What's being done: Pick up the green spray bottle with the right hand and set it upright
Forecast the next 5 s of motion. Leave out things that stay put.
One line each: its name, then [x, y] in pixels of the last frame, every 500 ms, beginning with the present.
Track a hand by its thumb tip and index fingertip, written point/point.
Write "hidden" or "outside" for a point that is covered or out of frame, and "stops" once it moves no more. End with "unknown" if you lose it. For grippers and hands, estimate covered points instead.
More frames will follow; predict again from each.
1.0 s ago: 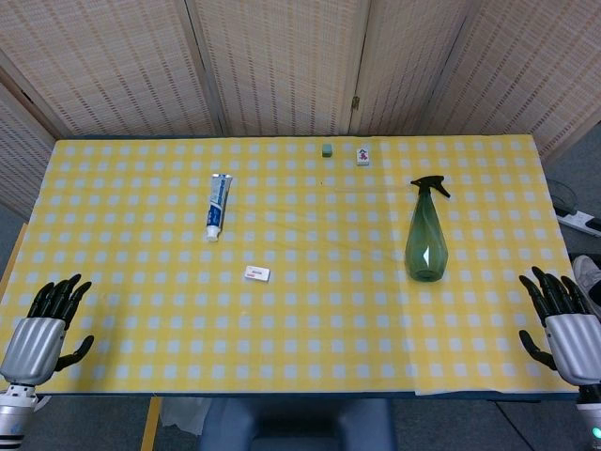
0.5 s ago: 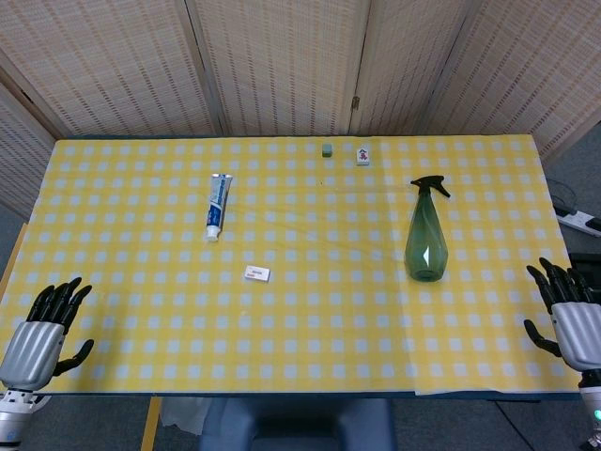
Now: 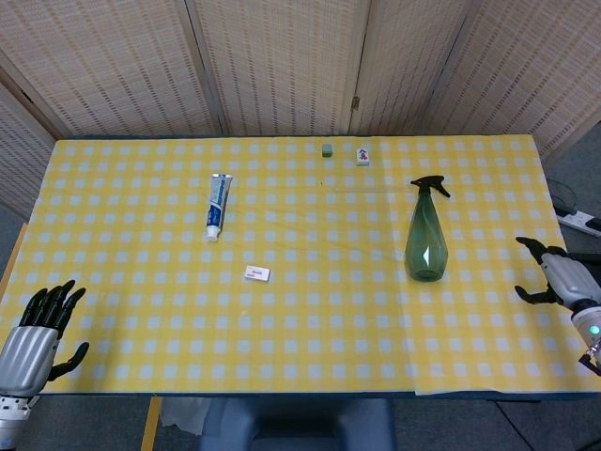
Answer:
green spray bottle: [426, 235] [426, 235] [426, 235] [432, 233] [452, 225] [475, 217] [470, 223] [470, 223] [471, 221] [471, 221] [467, 217]
right hand: [516, 288]/[516, 239] [479, 245]/[484, 201] [414, 263]/[409, 218] [392, 283]/[382, 238] [433, 290]/[425, 246] [485, 275]/[482, 231] [491, 244]/[495, 199] [479, 220]/[482, 174] [462, 228]/[470, 183] [453, 231]/[460, 190] [447, 227]/[455, 192]

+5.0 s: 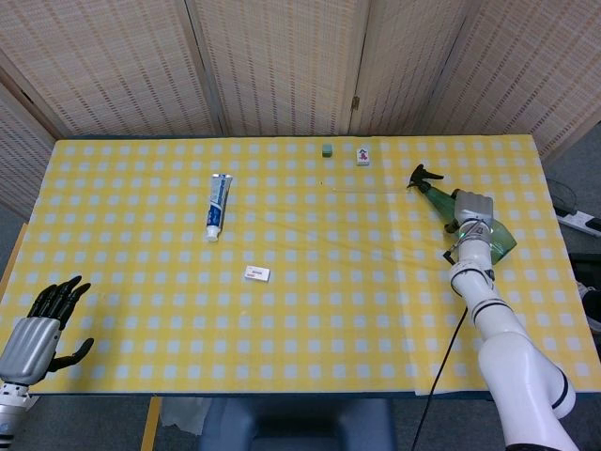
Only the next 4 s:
green spray bottle: [467, 217] [442, 183] [418, 200] [401, 236] [396, 256] [411, 269] [434, 284] [430, 276] [432, 276]
right hand: [447, 227]/[455, 192] [431, 196]/[444, 163] [409, 216]/[428, 175] [393, 252]/[405, 212] [389, 272]/[399, 232] [408, 288]/[420, 245] [427, 303]/[432, 252] [439, 303]/[452, 245] [462, 309]/[483, 245]

